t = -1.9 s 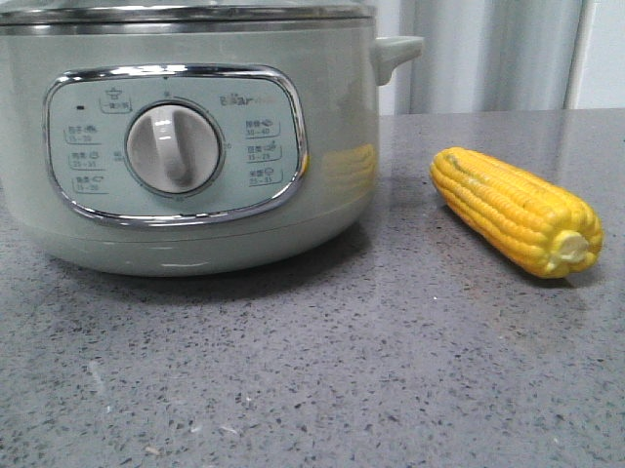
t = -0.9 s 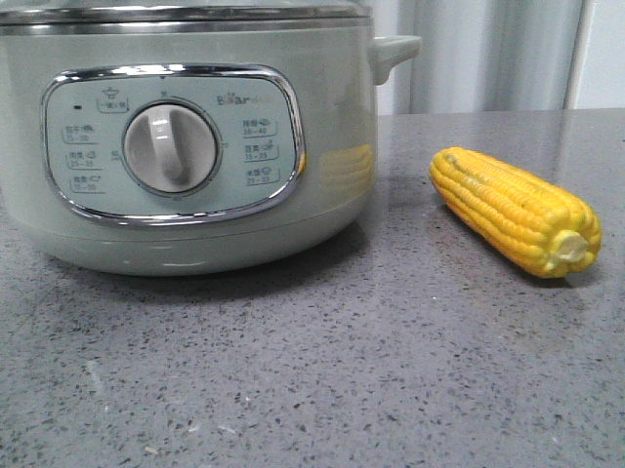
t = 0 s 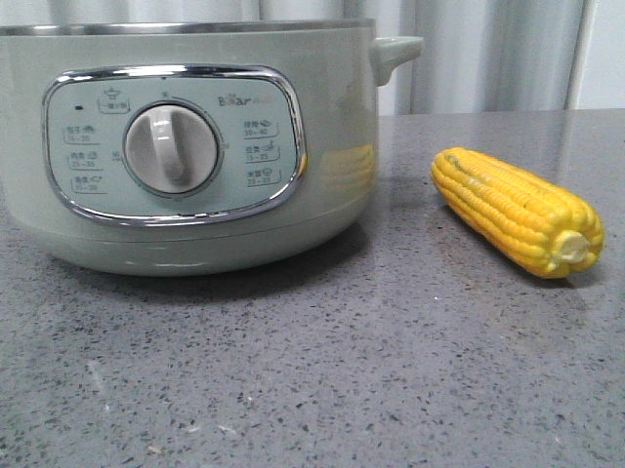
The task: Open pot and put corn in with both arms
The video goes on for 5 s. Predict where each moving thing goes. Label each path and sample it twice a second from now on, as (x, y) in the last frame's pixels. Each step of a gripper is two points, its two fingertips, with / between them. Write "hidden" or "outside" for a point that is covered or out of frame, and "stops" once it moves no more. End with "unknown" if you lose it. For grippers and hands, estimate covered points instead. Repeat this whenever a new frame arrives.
right gripper: outside outside outside outside outside outside outside outside (548, 79)/(619, 100) (475, 179)/(547, 193) (468, 208)/(549, 200)

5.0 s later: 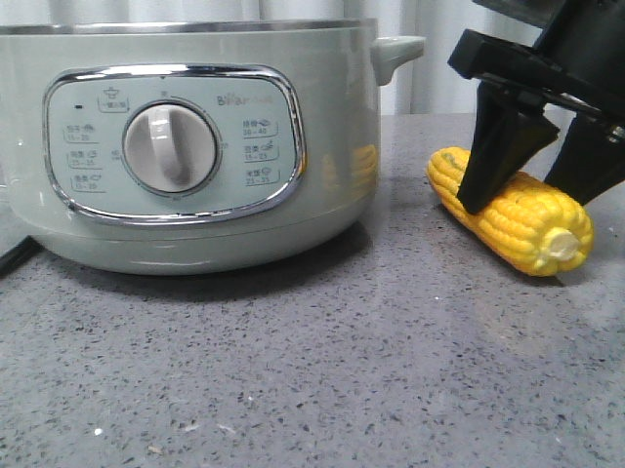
yellow corn cob: (511, 211) (537, 208) (442, 139) (347, 71) (252, 2) hidden hidden hidden hidden hidden hidden
right gripper: (468, 208)/(549, 200) (514, 205)/(580, 195) outside outside outside outside outside outside outside outside outside

